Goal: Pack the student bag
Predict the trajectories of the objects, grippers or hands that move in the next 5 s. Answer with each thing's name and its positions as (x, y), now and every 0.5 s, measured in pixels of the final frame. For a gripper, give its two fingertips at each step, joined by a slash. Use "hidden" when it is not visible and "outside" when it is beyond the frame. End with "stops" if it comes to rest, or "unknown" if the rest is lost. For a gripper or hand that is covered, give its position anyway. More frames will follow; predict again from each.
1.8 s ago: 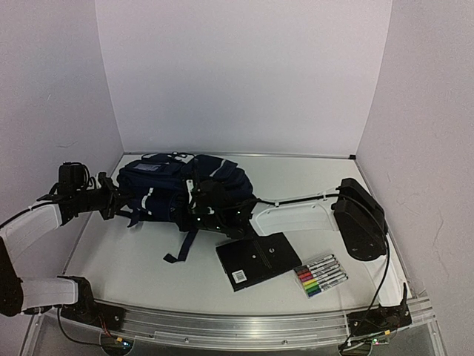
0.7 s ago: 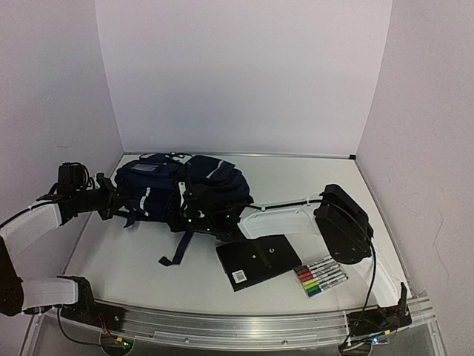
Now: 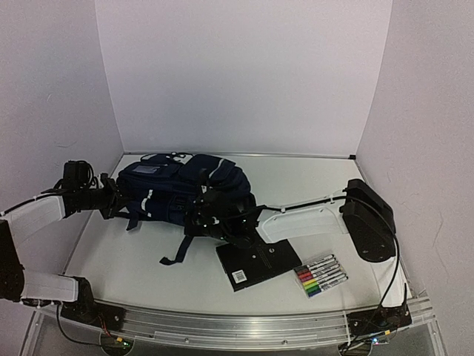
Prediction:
navy blue backpack: (186, 190) (191, 187) (193, 186) (194, 185) (193, 186) (190, 188) (179, 192) (175, 194) (175, 193) (172, 197) (171, 199)
robot's left gripper: (133, 197)/(133, 197) (138, 185)/(138, 185) (133, 199)/(145, 181) (159, 217)/(168, 201) (174, 217)/(177, 212) (166, 209)/(167, 208) (139, 207)/(143, 201) (146, 232)/(155, 215) (160, 232)/(164, 225) (150, 224)/(150, 224) (128, 221)/(133, 215)
robot's right gripper: (189, 219)/(189, 219) (205, 225)/(205, 225) (193, 231)/(193, 231) (191, 230)/(191, 230) (192, 229)/(192, 229) (214, 224)/(214, 224) (211, 226)/(211, 226) (200, 232)/(200, 232) (198, 232)/(198, 232) (209, 228)/(209, 228) (219, 226)/(222, 226)

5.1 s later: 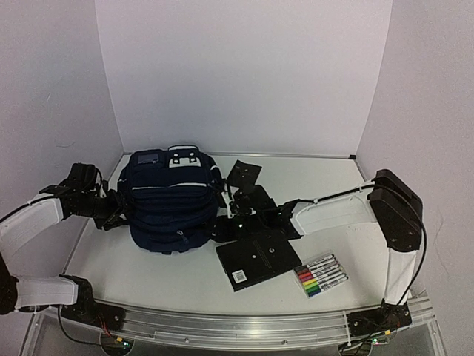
robot's left gripper: (123, 220)/(134, 208) (128, 210)/(142, 199) (145, 226)/(160, 217) (140, 244)/(157, 230) (145, 232)/(147, 230) (141, 229)/(141, 228) (127, 228)/(130, 225) (146, 186)/(166, 184) (186, 202)/(201, 210) (189, 214)/(203, 223) (191, 217)/(192, 218)
robot's right gripper: (205, 233)/(213, 232) (184, 236)/(197, 231) (183, 244)/(193, 240) (186, 241)/(186, 241) (186, 245)/(186, 245) (207, 232)/(207, 232) (222, 222)/(222, 222) (220, 223)/(220, 223) (220, 223)/(220, 223) (220, 223)/(220, 223) (226, 214)/(226, 214)

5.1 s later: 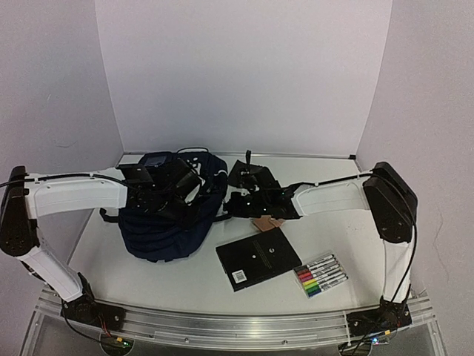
navy blue backpack: (171, 205) (170, 206) (172, 207) (179, 203) (187, 200) (190, 198) (191, 197) (192, 197) (197, 196) (200, 196) (203, 196)
small black square booklet: (244, 175) (244, 175) (244, 175) (251, 178) (258, 181) (262, 182) (263, 182) (263, 182) (265, 182) (271, 183) (274, 183)
robot's left gripper: (189, 216)/(190, 217) (185, 217)/(189, 221) (142, 201)/(169, 193) (123, 229)/(141, 214) (135, 202)/(140, 197) (126, 190)/(140, 179) (139, 206)/(147, 197) (145, 206)/(150, 201) (154, 198)/(155, 198) (159, 192)/(160, 191) (159, 191)/(160, 190)
robot's right gripper: (230, 206)/(230, 206) (229, 204)/(229, 204) (226, 181)/(245, 181) (209, 194)/(222, 195) (207, 204)/(210, 204) (205, 209)/(214, 208) (196, 225)/(203, 224) (193, 229)/(198, 229) (198, 227)/(199, 227) (182, 223)/(183, 223) (166, 227)/(171, 228)

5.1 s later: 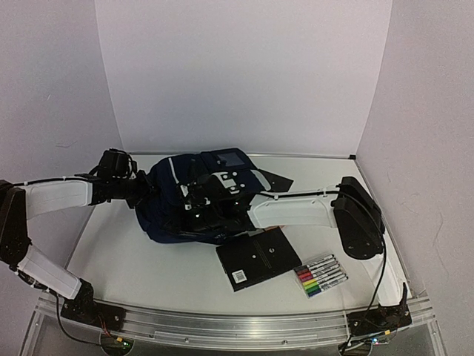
navy blue backpack: (203, 196) (204, 196) (204, 196) (204, 196) (204, 196) (204, 197) (206, 199) (208, 203) (208, 207) (208, 209) (208, 213)
robot's left gripper: (157, 193)/(160, 189) (149, 207)/(163, 198) (170, 236)/(182, 232) (174, 232)/(176, 232) (175, 230)/(175, 230) (175, 229)/(176, 229) (158, 209)/(159, 209) (155, 197)/(156, 197) (154, 201)/(155, 200) (157, 204)/(157, 203) (151, 203)/(152, 202)
robot's right gripper: (162, 228)/(171, 229) (179, 206)/(200, 197) (200, 207)/(221, 200) (203, 213)/(223, 204) (190, 218)/(209, 199) (186, 214)/(203, 194) (198, 206)/(199, 205) (213, 206)/(215, 203) (181, 202)/(210, 182) (176, 210)/(199, 197) (188, 205)/(190, 204)

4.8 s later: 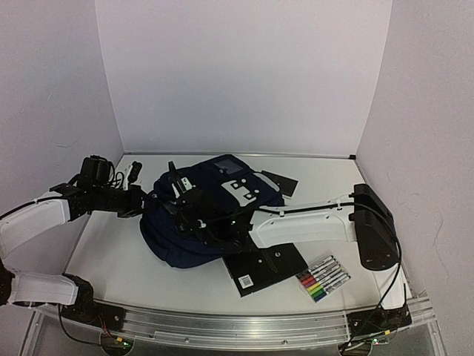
navy blue backpack: (208, 210) (207, 217) (213, 211) (213, 218) (213, 218) (213, 218) (211, 215) (212, 198) (215, 196) (218, 194) (221, 192)
robot's left gripper: (156, 204)/(157, 204) (151, 200)/(151, 200) (159, 190)/(160, 189) (139, 186)/(148, 180) (157, 196)/(163, 192) (154, 200)/(159, 195) (147, 197)/(156, 191) (143, 213)/(155, 202) (169, 229)/(182, 219) (202, 260)/(218, 250) (219, 264)/(236, 253)
robot's right gripper: (185, 203)/(186, 203) (191, 203)/(193, 202) (197, 197)/(199, 195) (198, 195)/(200, 193) (198, 195)/(200, 193) (199, 194)/(201, 193) (201, 187)/(203, 186) (187, 174)/(191, 172) (201, 156)/(234, 150) (276, 216)/(303, 218) (280, 244)/(302, 247)

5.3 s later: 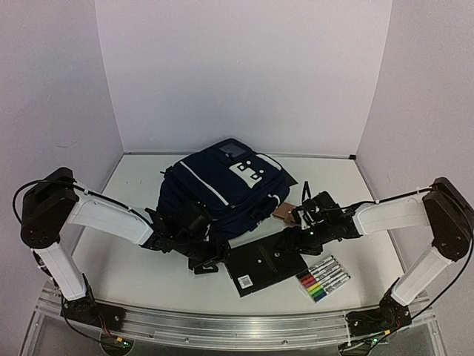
black book with barcode: (264, 263) (263, 261) (273, 261) (274, 265) (274, 270) (271, 273) (269, 275) (263, 270) (265, 228) (265, 196) (253, 192)
pack of colored markers: (323, 278) (324, 279) (324, 280) (322, 271) (320, 263) stops
robot's left gripper: (218, 270)/(237, 261) (225, 274)/(240, 268) (236, 275)/(250, 271) (236, 277)/(250, 274) (235, 280)/(243, 279) (232, 285)/(237, 284) (231, 286)/(235, 285) (225, 286)/(229, 285) (202, 251)/(223, 249) (214, 207)/(227, 201) (225, 196)/(231, 187)
robot's right gripper: (276, 248)/(295, 251) (279, 244)/(293, 248) (293, 238)/(306, 245) (301, 255)/(319, 262) (291, 248)/(304, 254) (295, 254)/(300, 257) (284, 253)/(293, 258) (285, 246)/(286, 247) (293, 211)/(294, 212) (300, 174)/(301, 176) (299, 165)/(299, 167)

